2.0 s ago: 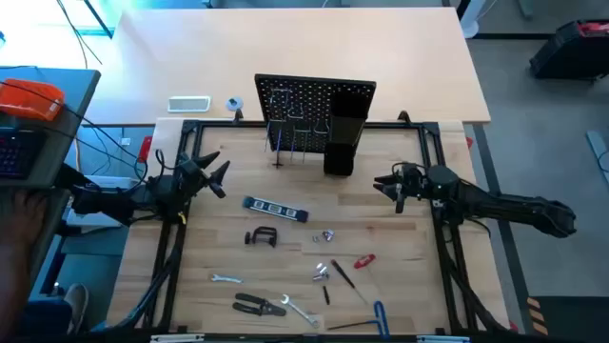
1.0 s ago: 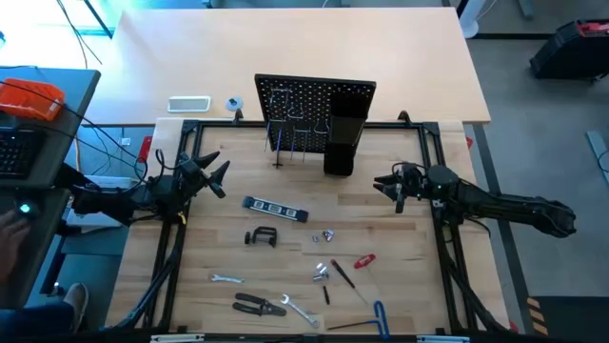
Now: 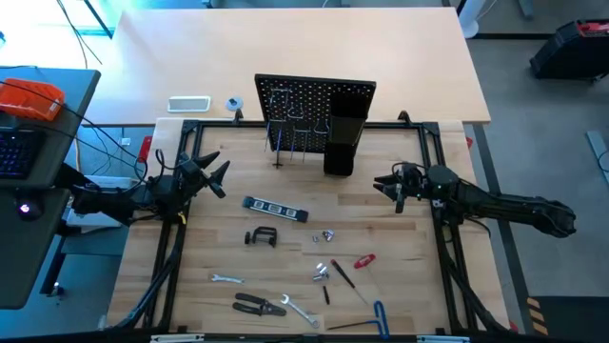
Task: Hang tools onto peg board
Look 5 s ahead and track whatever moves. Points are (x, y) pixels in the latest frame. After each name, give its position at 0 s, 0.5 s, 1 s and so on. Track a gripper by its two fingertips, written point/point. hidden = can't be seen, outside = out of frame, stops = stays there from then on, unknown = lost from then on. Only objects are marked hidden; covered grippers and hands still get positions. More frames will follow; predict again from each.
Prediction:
robot's right gripper: (373, 185)/(374, 180) (373, 185)/(374, 180) (373, 185)/(374, 180) (373, 184)/(374, 179) (373, 180)/(375, 175) (381, 161)/(383, 154) (382, 158)/(385, 145) (376, 178)/(379, 166) (364, 189)/(364, 177) (358, 201)/(356, 187) (348, 218)/(346, 205)

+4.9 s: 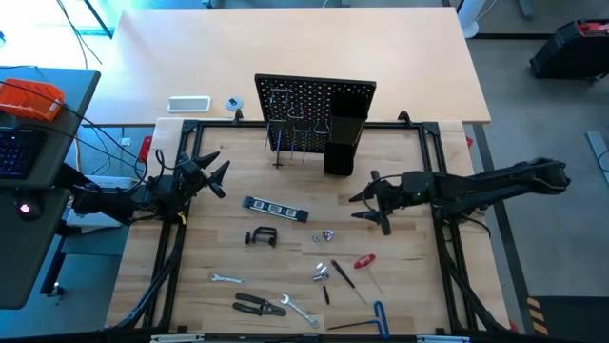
robot's left gripper: (220, 153)/(229, 162) (220, 153)/(229, 162) (220, 153)/(229, 162) (225, 157)/(232, 165) (243, 183)/(244, 193) (259, 199)/(260, 211) (284, 210)/(284, 224) (290, 215)/(290, 229) stops
robot's right gripper: (350, 215)/(348, 202) (337, 227)/(335, 214) (331, 231)/(330, 218) (334, 245)/(331, 231) (341, 255)/(338, 241) (337, 241)/(337, 227) (326, 245)/(326, 232) (322, 239)/(323, 226) (323, 236)/(323, 229) stops

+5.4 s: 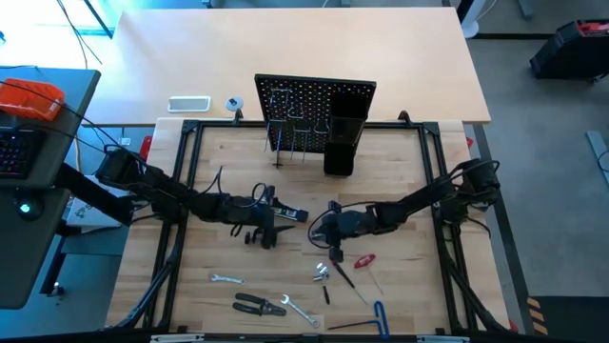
small silver socket: (318, 236) (306, 234) (300, 230) hidden hidden hidden hidden hidden hidden hidden (300, 230)
robot's left gripper: (297, 212)/(295, 227) (297, 220)/(294, 233) (298, 223)/(295, 236) (303, 223)/(300, 235) (304, 223)/(303, 230) (304, 227)/(303, 230) (304, 221)/(303, 228) (305, 220)/(303, 228) (304, 225)/(302, 233) (304, 231)/(302, 240) (304, 233)/(301, 242)
robot's right gripper: (312, 237)/(312, 234) (303, 237)/(302, 234) (298, 234)/(297, 231) (297, 234)/(296, 231) (298, 233)/(298, 230) (299, 234)/(299, 231) (297, 233)/(297, 230) (296, 233)/(296, 230) (298, 234)/(298, 231) stops

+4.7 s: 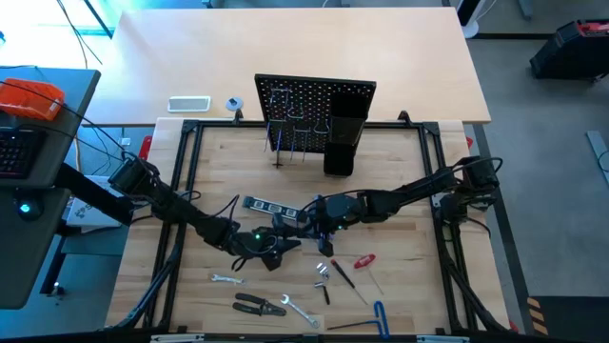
small silver socket: (300, 230) (301, 230) (301, 230) (303, 228) (305, 225) (312, 212) (318, 208) (321, 204) (322, 205) (322, 207) (327, 209)
robot's left gripper: (304, 234)/(301, 243) (304, 234)/(302, 241) (303, 236)/(302, 240) (303, 231)/(302, 236) (305, 224)/(305, 229) (312, 208)/(313, 214) (320, 206)/(320, 214) (322, 202)/(321, 208) (322, 203)/(320, 208) (322, 205)/(320, 210) (327, 206)/(325, 211)
robot's right gripper: (299, 235)/(299, 232) (299, 238)/(299, 235) (300, 238)/(299, 235) (300, 242)/(299, 233) (309, 231)/(309, 219) (327, 214)/(328, 202) (336, 215)/(338, 202) (329, 216)/(331, 205) (323, 215)/(326, 204) (318, 218)/(320, 206) (318, 215)/(319, 207)

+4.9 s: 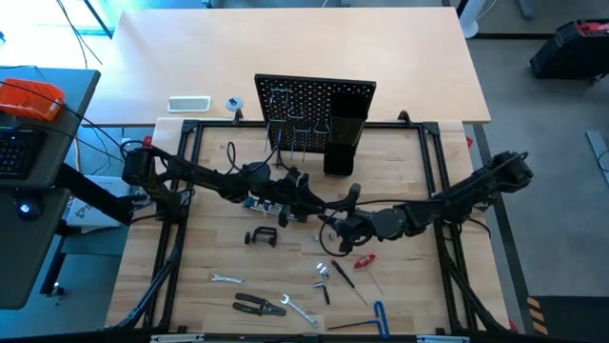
robot's left gripper: (327, 205)/(325, 210) (327, 203)/(325, 208) (325, 197)/(320, 207) (312, 198)/(310, 211) (302, 220)/(299, 233) (308, 227)/(306, 240) (312, 232)/(311, 244) (310, 232)/(310, 244) (311, 232)/(312, 244) (321, 233)/(322, 245) (319, 230)/(320, 239)
robot's right gripper: (318, 215)/(319, 206) (319, 210)/(319, 206) (328, 208)/(329, 204) (336, 189)/(337, 185) (333, 168)/(334, 164) (335, 160)/(337, 157) (335, 159)/(337, 156) (333, 163)/(338, 156) (330, 169)/(335, 160) (332, 181)/(336, 171) (332, 184)/(336, 174)

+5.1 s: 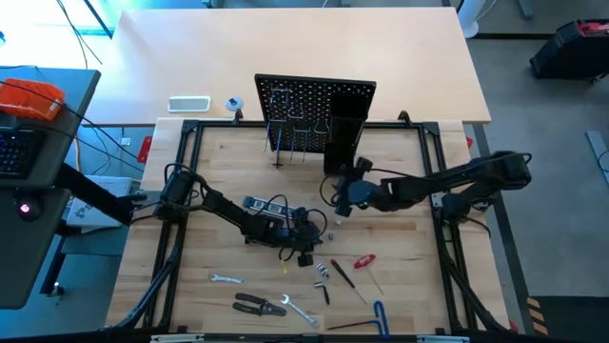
small silver socket: (320, 240) (320, 240) (327, 236) (332, 226) (331, 226) (332, 227) (332, 227) (332, 227) (332, 224) hidden hidden
robot's left gripper: (318, 231)/(320, 239) (320, 235)/(320, 239) (327, 234)/(327, 239) (333, 227)/(332, 231) (333, 226)/(331, 230) (332, 227)/(331, 231) (332, 228)/(330, 232) (333, 225)/(330, 232) (331, 222)/(328, 229) (326, 213)/(323, 222) (309, 211)/(308, 220)
robot's right gripper: (332, 184)/(337, 174) (338, 201)/(341, 190) (344, 223)/(346, 211) (337, 234)/(337, 223) (332, 231)/(333, 219) (326, 229)/(327, 221) (326, 226)/(326, 222) (327, 224)/(327, 220) (330, 219)/(331, 215) (336, 213)/(337, 209) (339, 193)/(340, 190)

